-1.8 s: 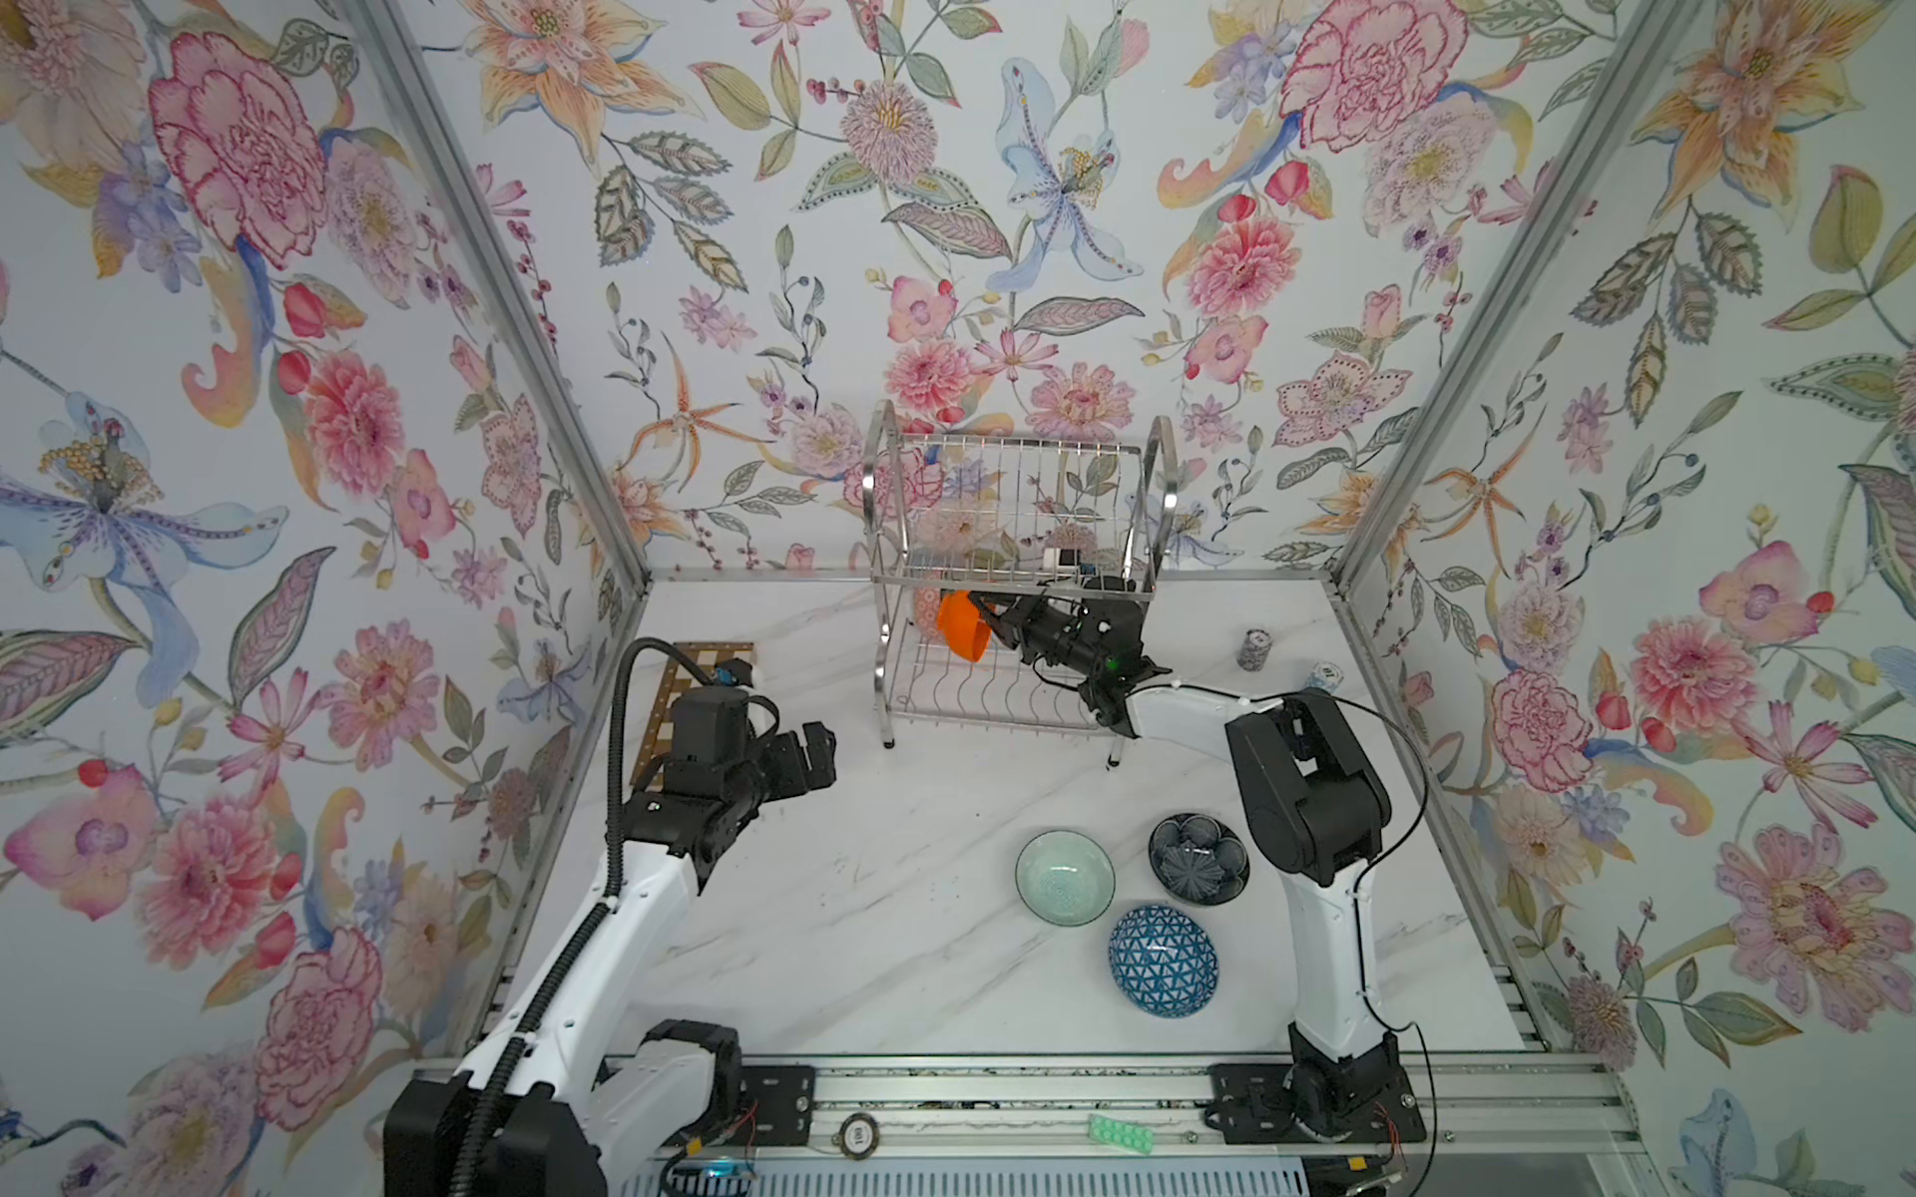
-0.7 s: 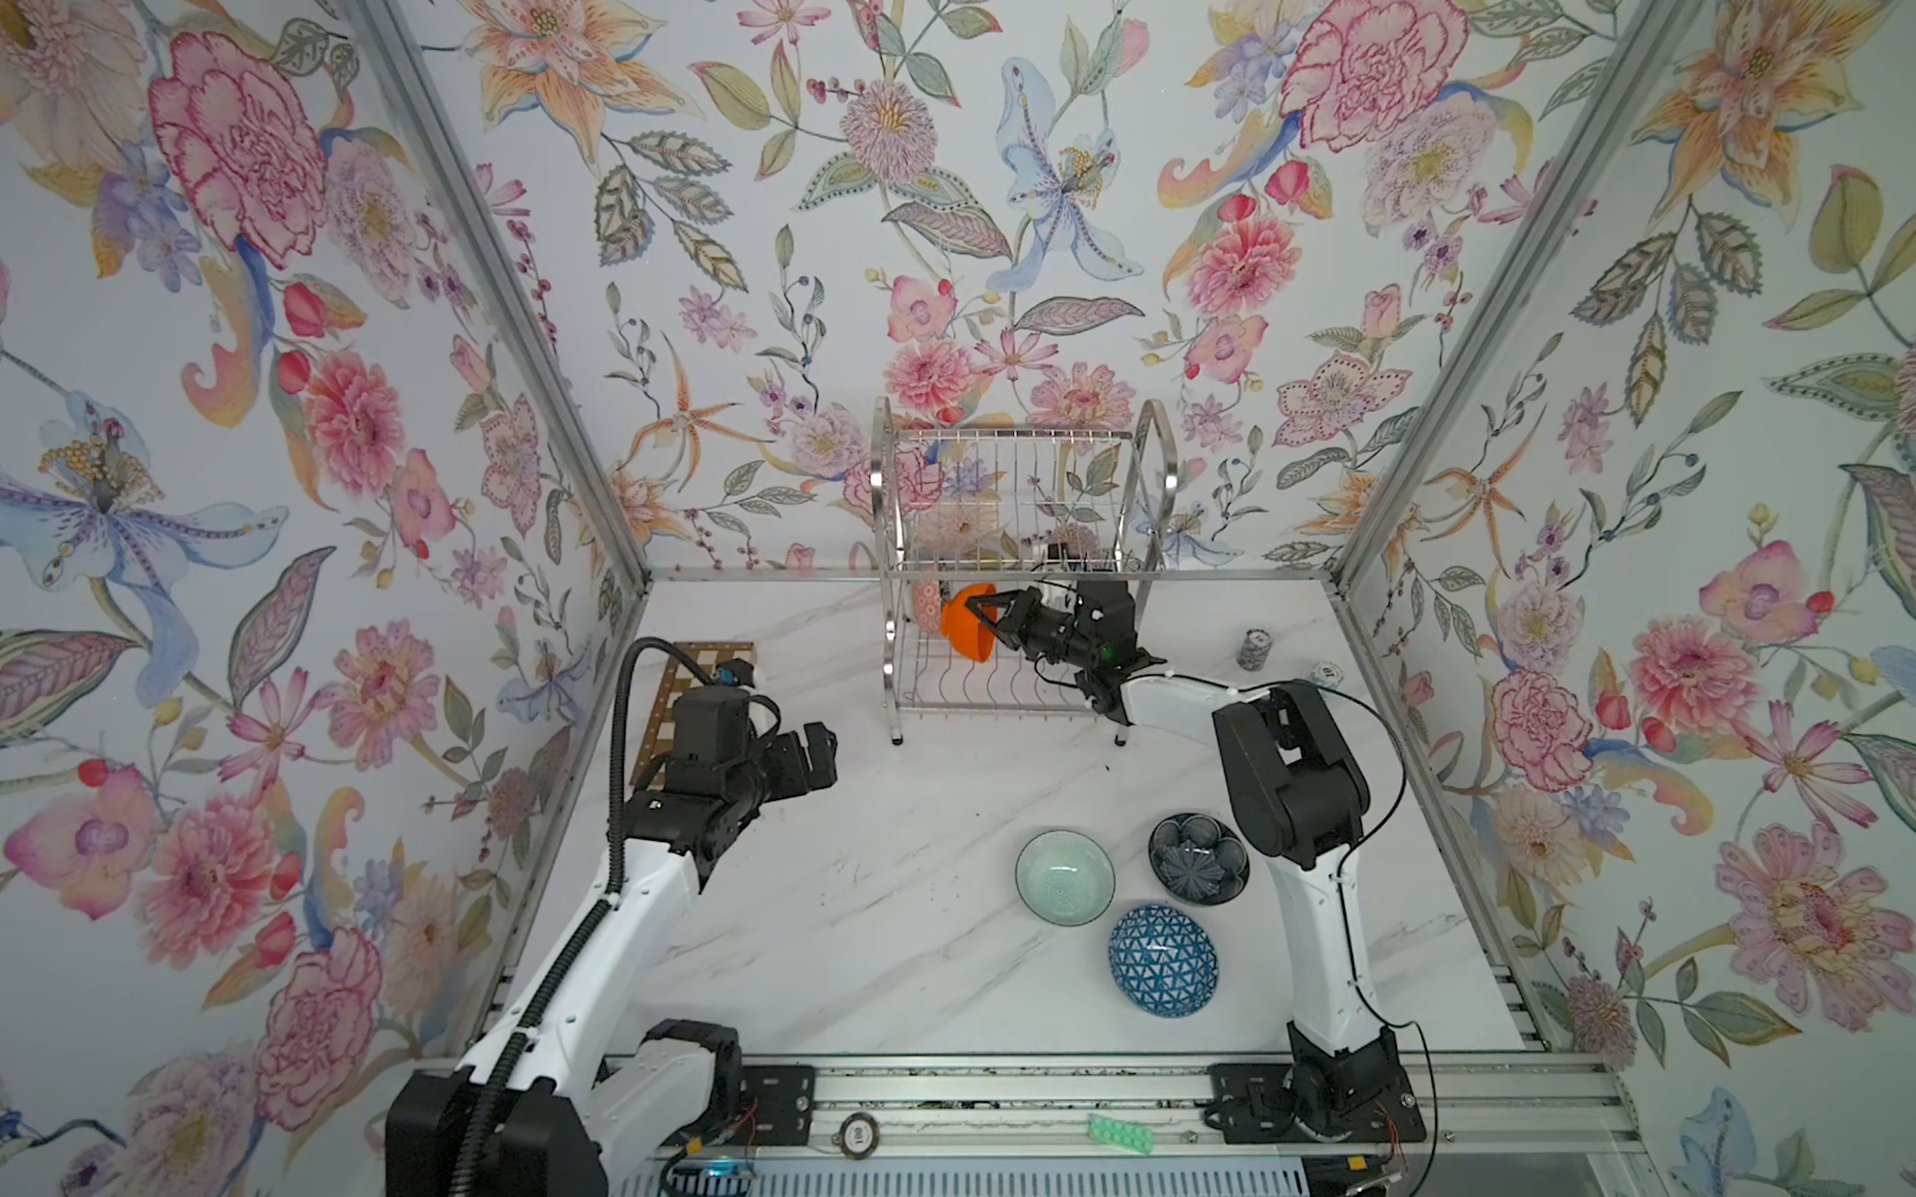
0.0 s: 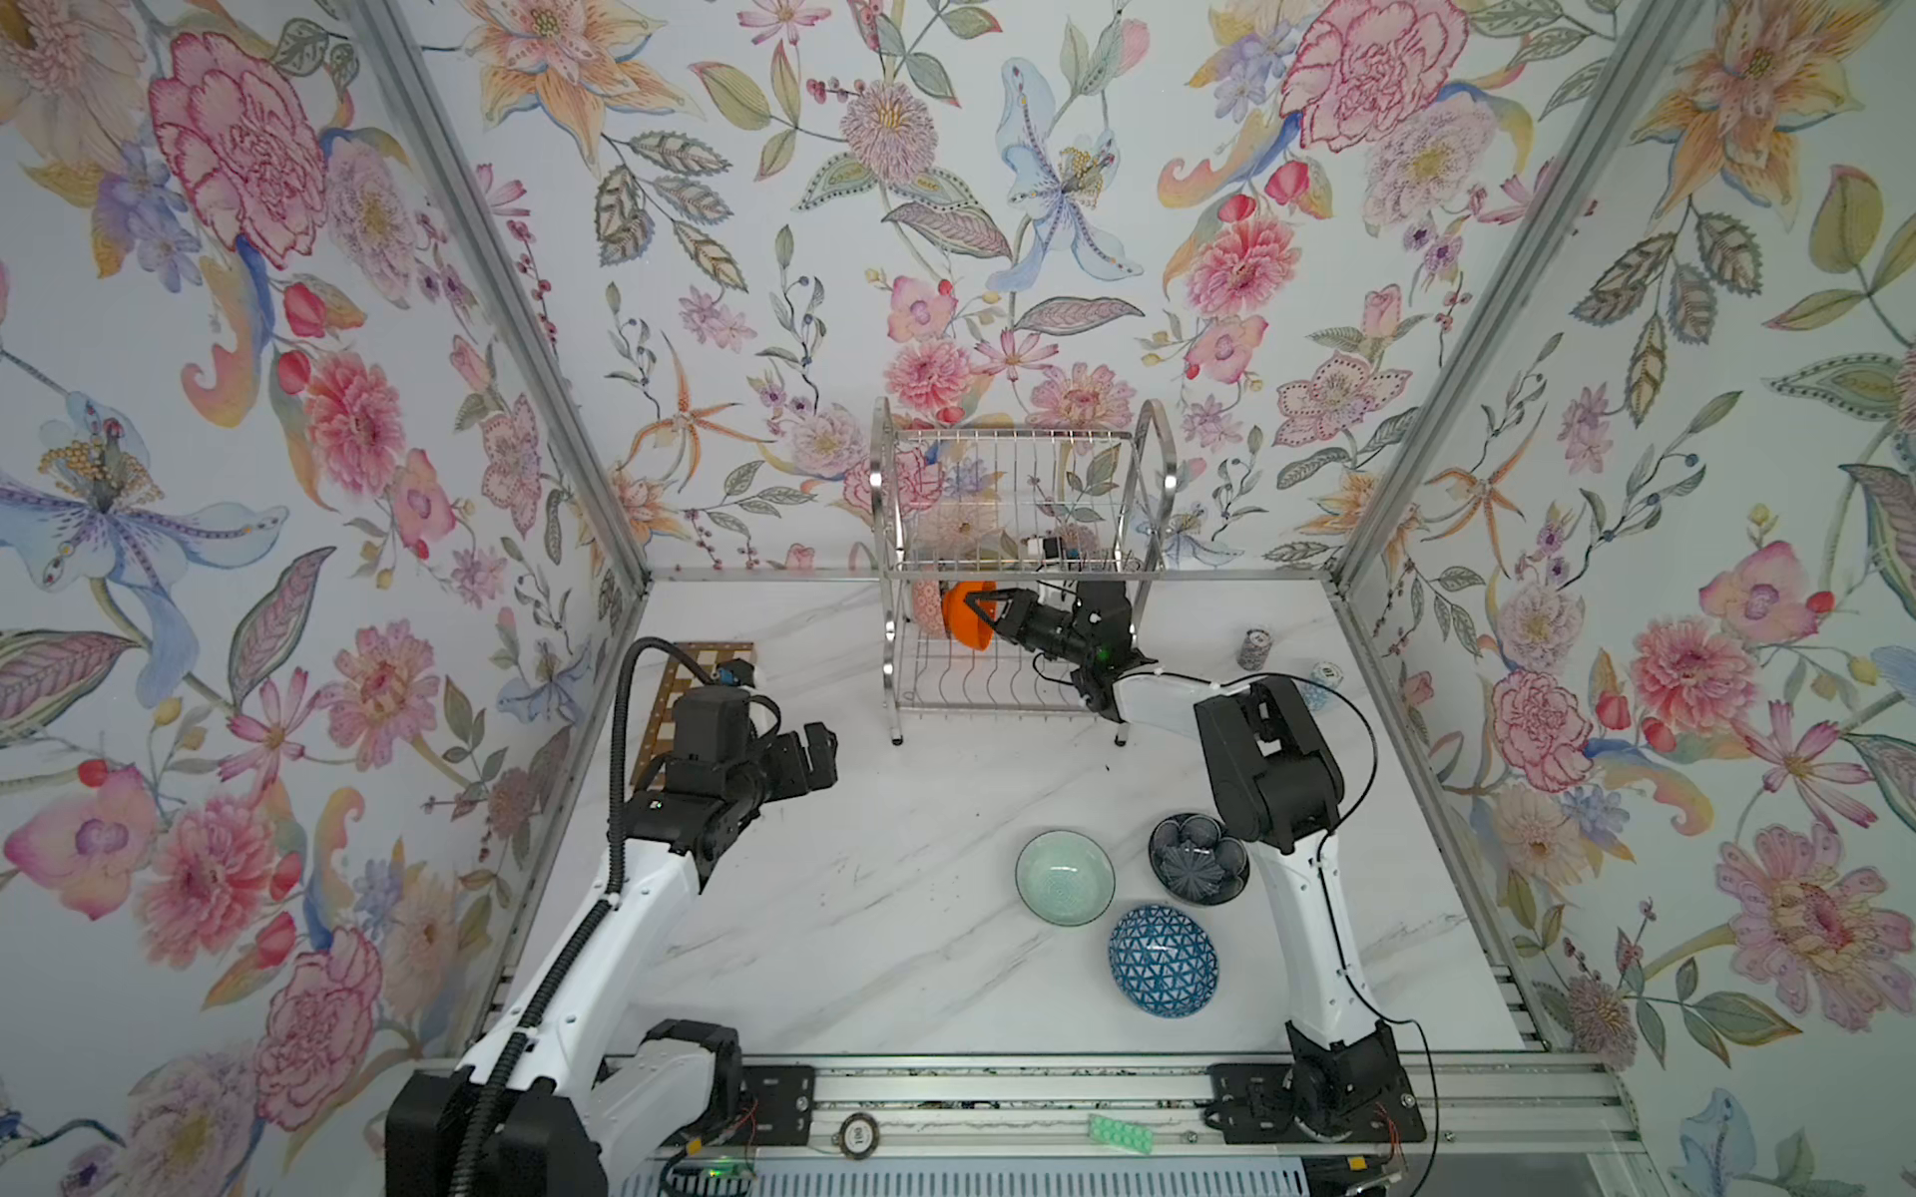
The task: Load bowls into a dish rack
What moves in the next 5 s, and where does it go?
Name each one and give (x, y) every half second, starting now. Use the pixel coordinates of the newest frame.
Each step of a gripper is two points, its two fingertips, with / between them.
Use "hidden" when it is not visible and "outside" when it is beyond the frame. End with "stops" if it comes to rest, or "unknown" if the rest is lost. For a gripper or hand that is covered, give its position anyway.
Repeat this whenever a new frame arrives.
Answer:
robot's right gripper: (967, 596)/(968, 597) (963, 592)/(964, 592) (965, 585)/(968, 590) (969, 594)/(979, 602) (973, 611)/(989, 620) (966, 610)/(990, 616) (955, 622)/(984, 615) (958, 642)/(982, 625) (949, 655)/(964, 633) (972, 642)/(983, 621) (970, 642)/(975, 623)

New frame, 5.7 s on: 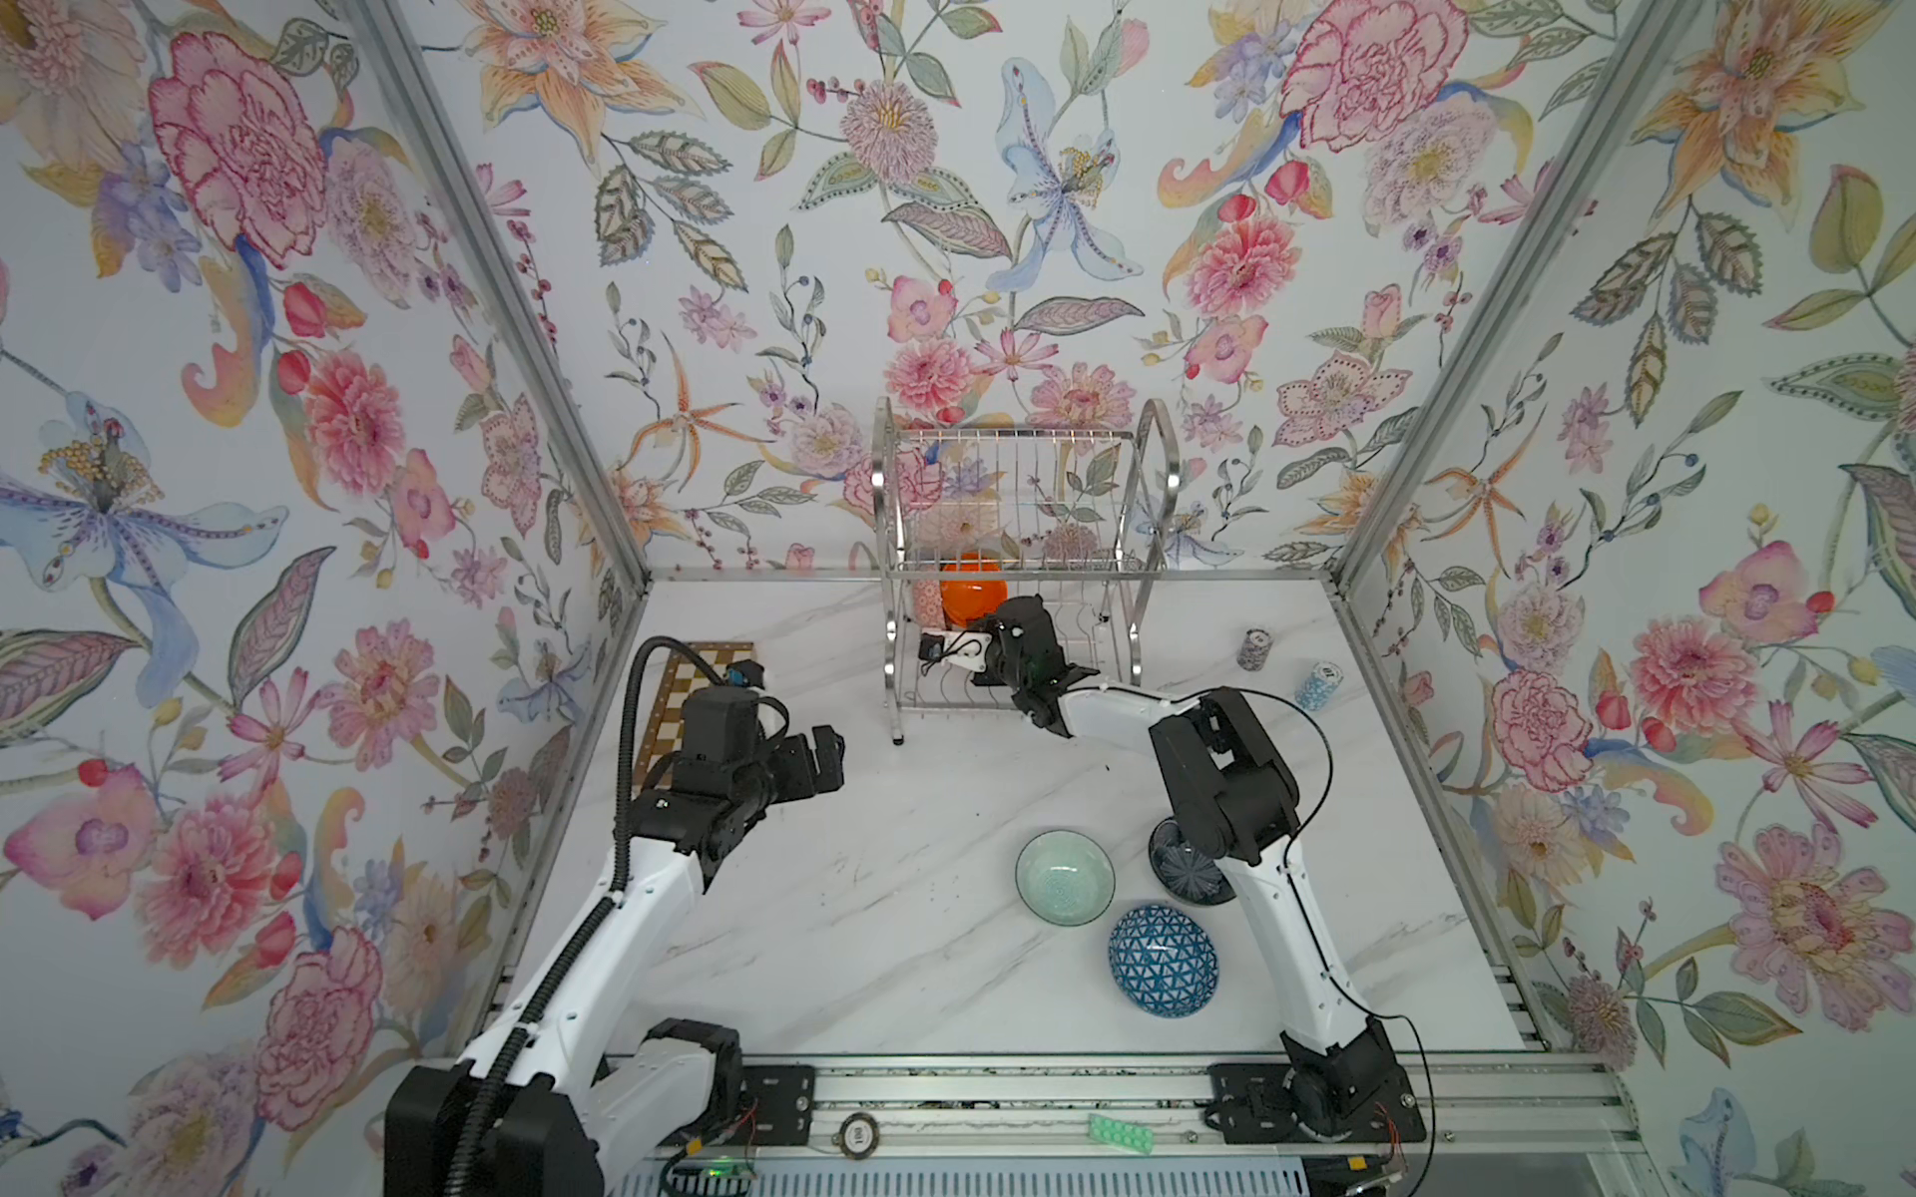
orange bowl: (973, 590) (977, 593) (982, 596) (994, 597) (1005, 598) (1013, 610) (1005, 665) (1084, 669) (1185, 661) (1201, 669) (1084, 698)
robot's right gripper: (968, 631)/(969, 620) (968, 626)/(969, 624) (971, 629)/(971, 626) (979, 632)/(979, 629) (986, 622)/(988, 619) (989, 634)/(991, 632) (982, 686)/(984, 684) (1083, 712)/(1085, 711) (1244, 677)/(1245, 678) (1208, 649)/(1209, 650) (1080, 697)/(1081, 698)

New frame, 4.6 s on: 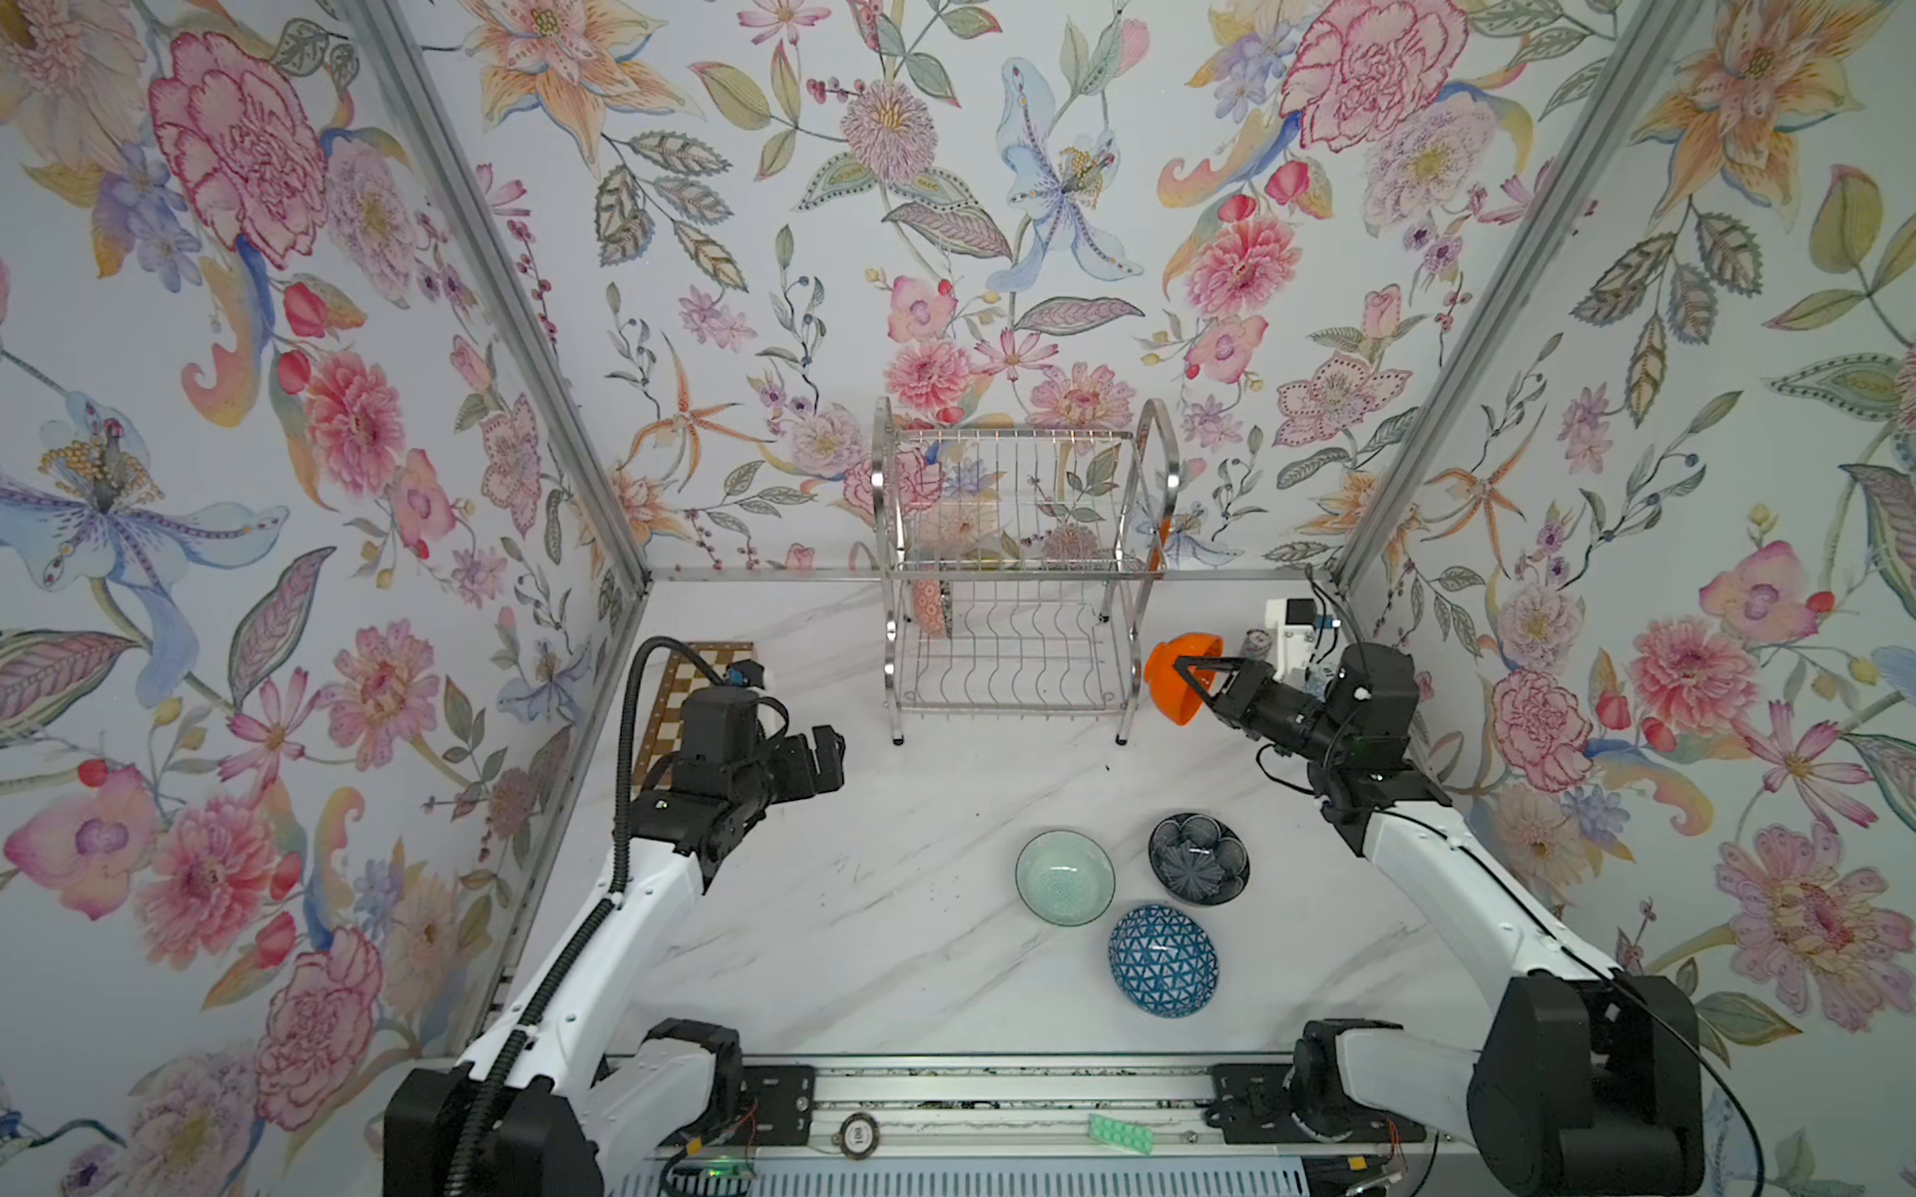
orange bowl: (1179, 676) (1060, 703) (997, 688) (976, 666) (974, 666) (962, 708) (953, 783) (963, 815) (967, 830) (967, 830) (971, 812)
robot's left gripper: (768, 755)/(842, 743) (772, 757)/(845, 744) (772, 754)/(845, 742) (772, 753)/(846, 742) (773, 753)/(846, 742) (772, 750)/(846, 739) (759, 747)/(835, 735) (715, 757)/(793, 735) stops
robot's right gripper: (1178, 663)/(1179, 664) (1062, 695)/(1063, 696) (1004, 670)/(1004, 672) (981, 648)/(981, 650) (983, 641)/(984, 643) (962, 669)/(962, 670) (933, 800)/(935, 800) (942, 837)/(944, 835) (958, 848)/(959, 845) stops

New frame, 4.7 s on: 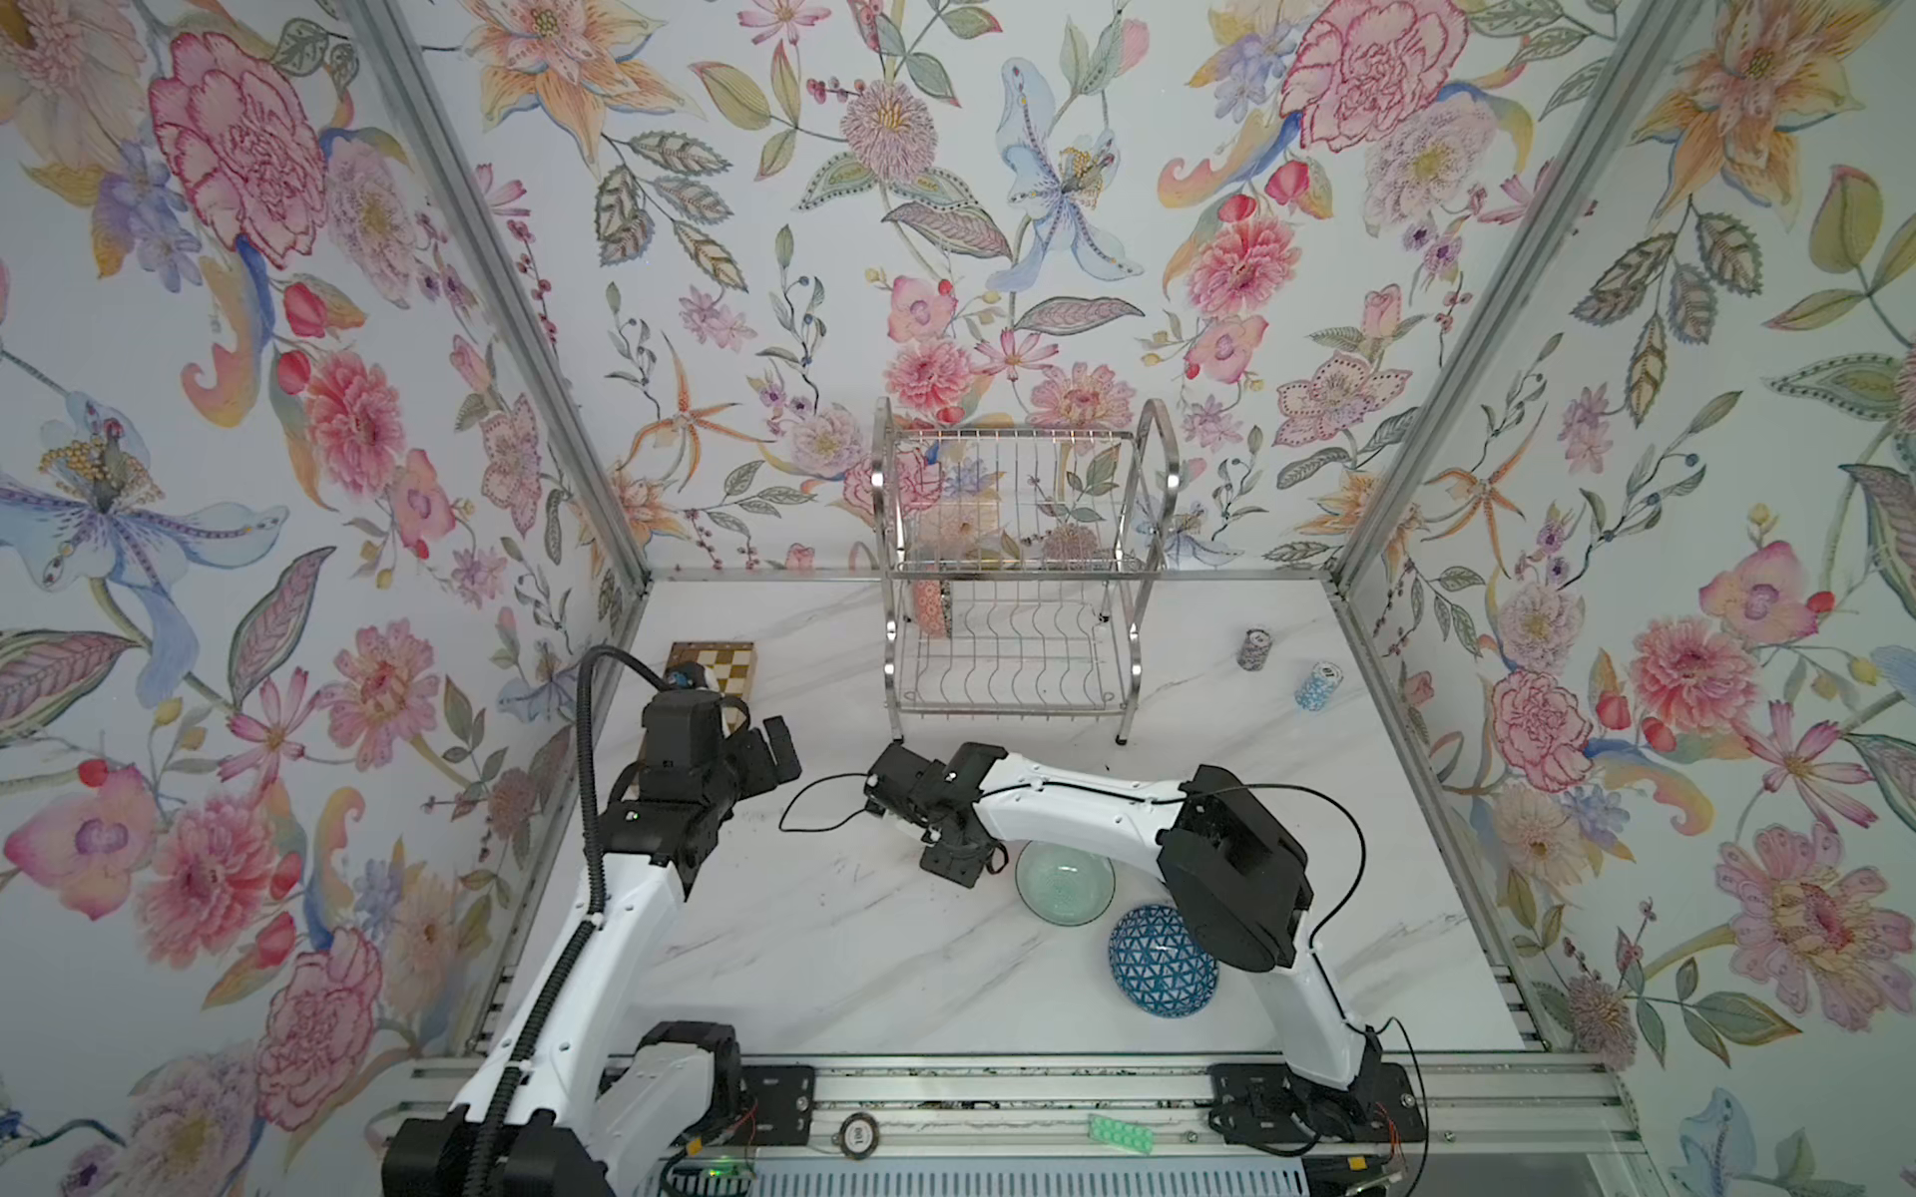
orange bowl: (967, 829) (973, 800) (980, 771) (983, 741) (971, 704) (964, 676) (964, 660) (964, 644) (967, 631) (973, 620) (972, 609)
robot's right gripper: (961, 858)/(969, 835) (967, 842)/(969, 837) (974, 789)/(977, 785) (956, 738)/(960, 736) (948, 669)/(950, 669) (951, 648)/(952, 650) (962, 621)/(963, 624) (957, 609)/(958, 612) (958, 601)/(959, 604) stops

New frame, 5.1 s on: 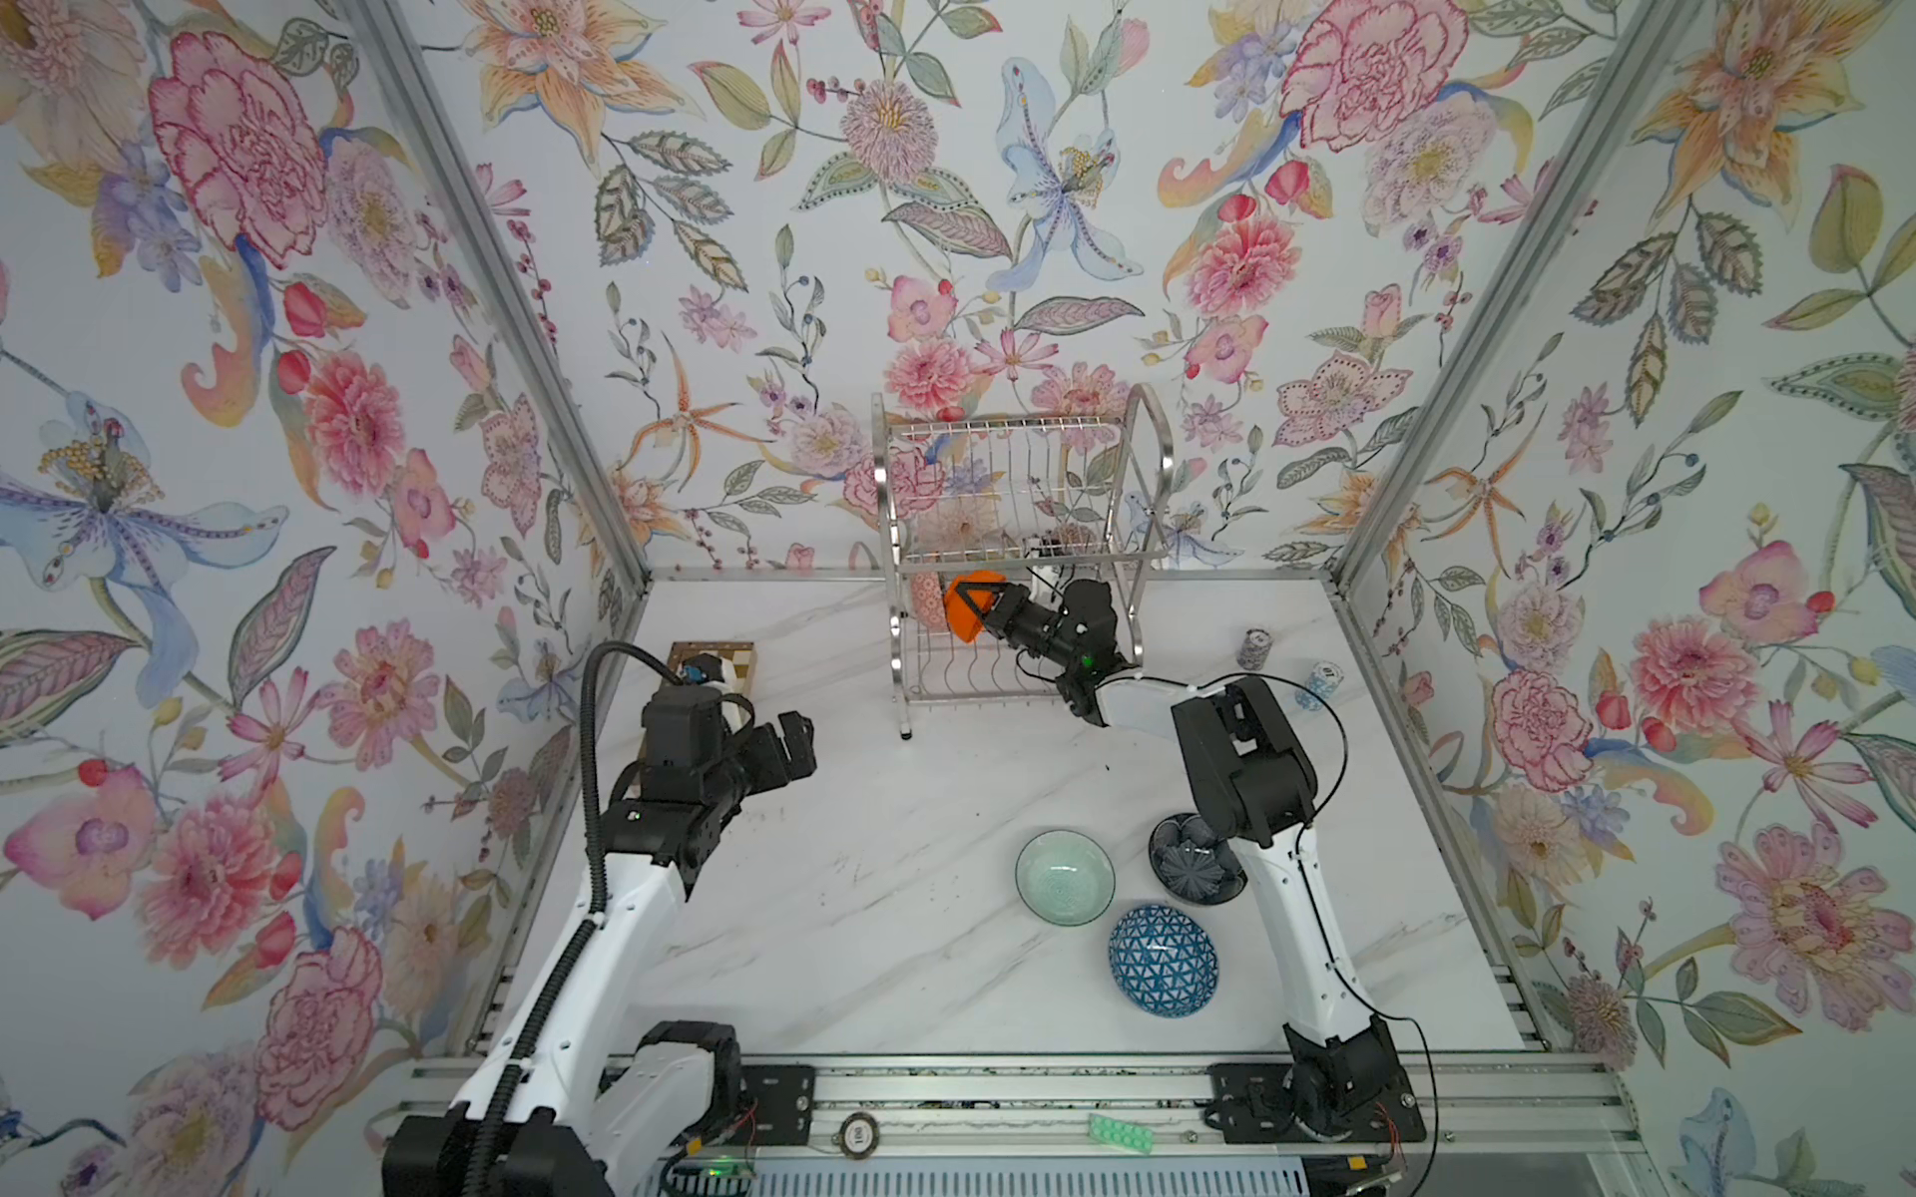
robot's right gripper: (958, 586)/(959, 587) (951, 578)/(953, 580) (946, 579)/(949, 584) (956, 573)/(958, 578) (960, 577)/(963, 581) (967, 580)/(969, 582) (967, 586)/(970, 587) (973, 618)/(982, 623) (974, 623)/(987, 629) (956, 622)/(982, 632) (952, 630)/(985, 637)

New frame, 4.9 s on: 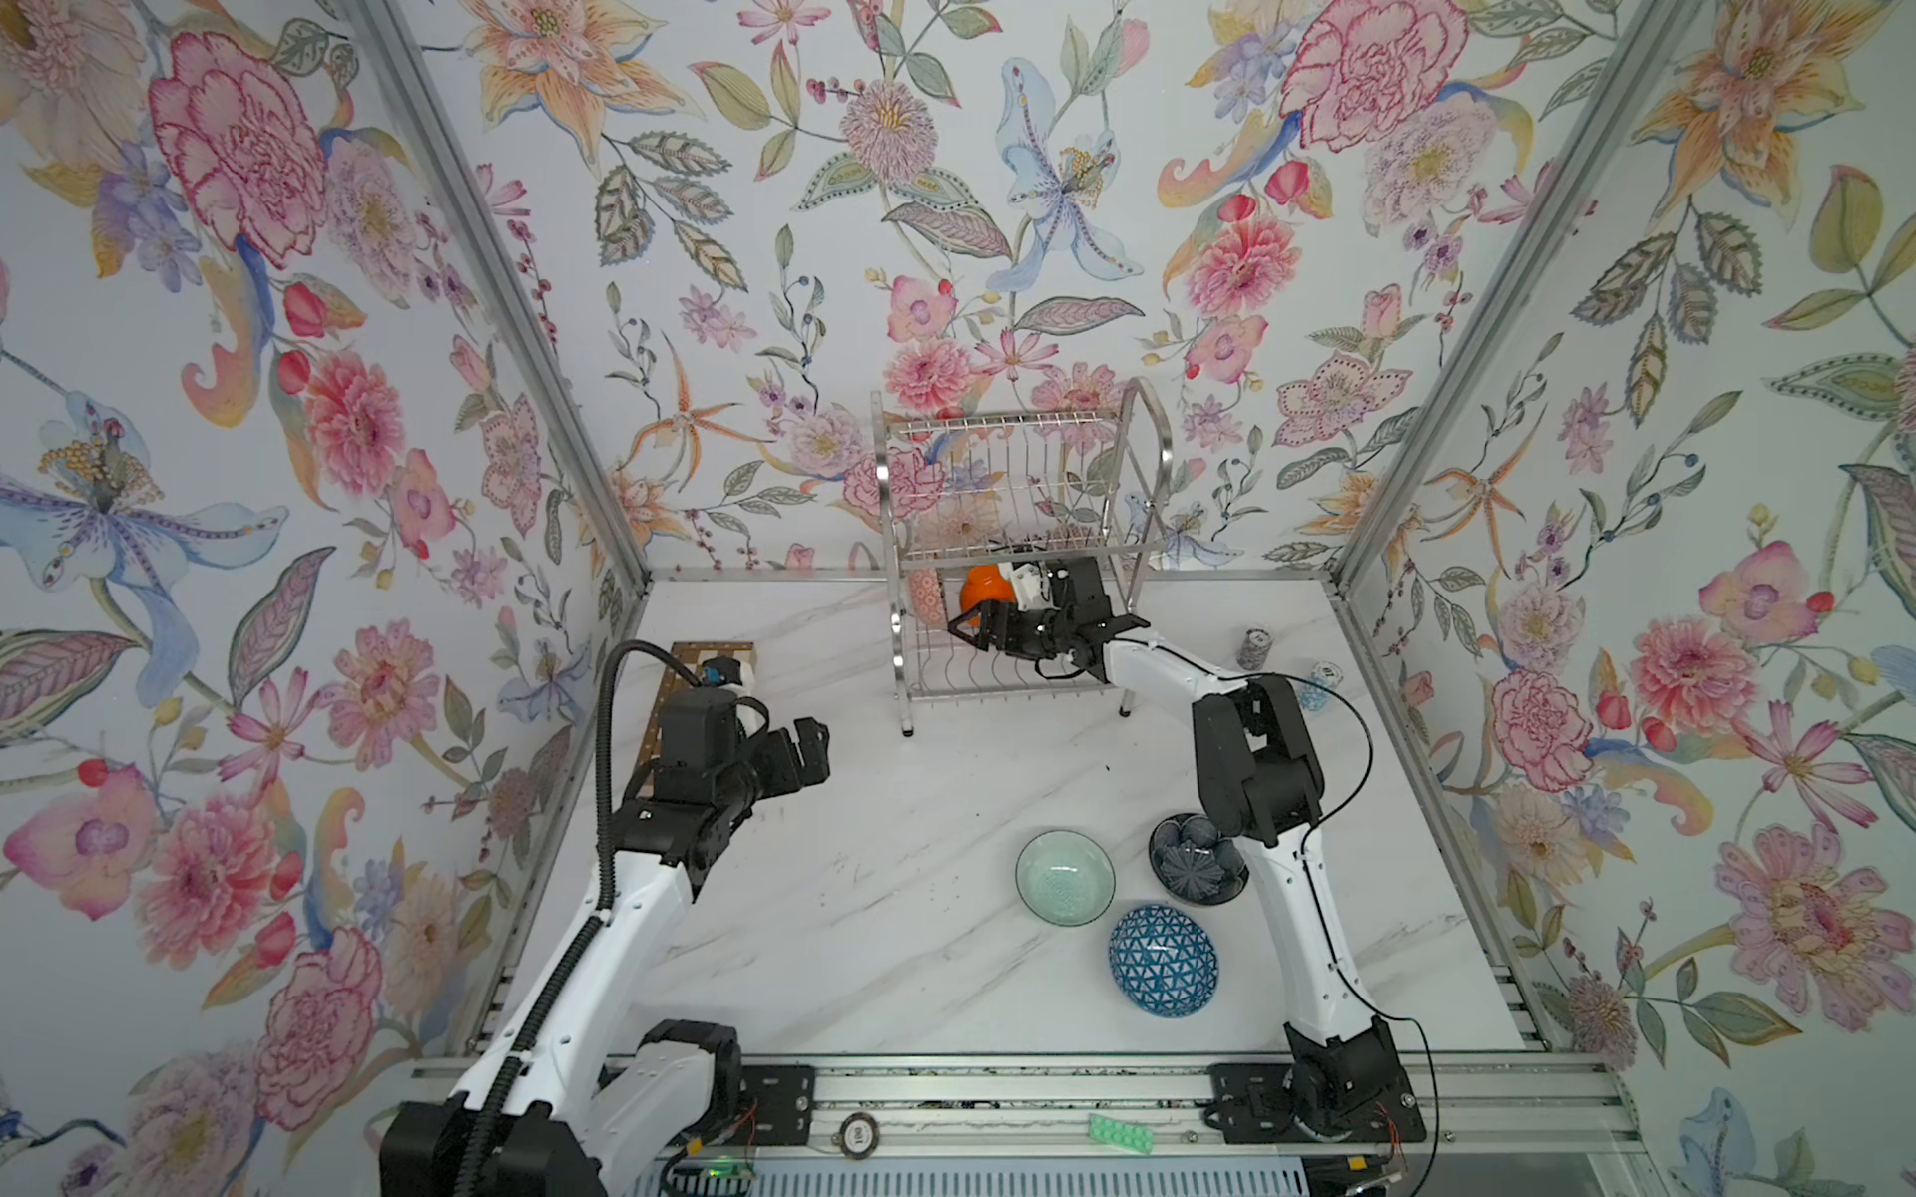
robot's right gripper: (950, 628)/(983, 636) (956, 625)/(991, 636) (979, 597)/(1004, 623) (994, 580)/(1008, 620) (1001, 589)/(1007, 621) (992, 584)/(1005, 611) (967, 586)/(998, 603) (950, 619)/(992, 622) (944, 624)/(1000, 622) (939, 651)/(999, 645) (941, 668)/(1001, 656)

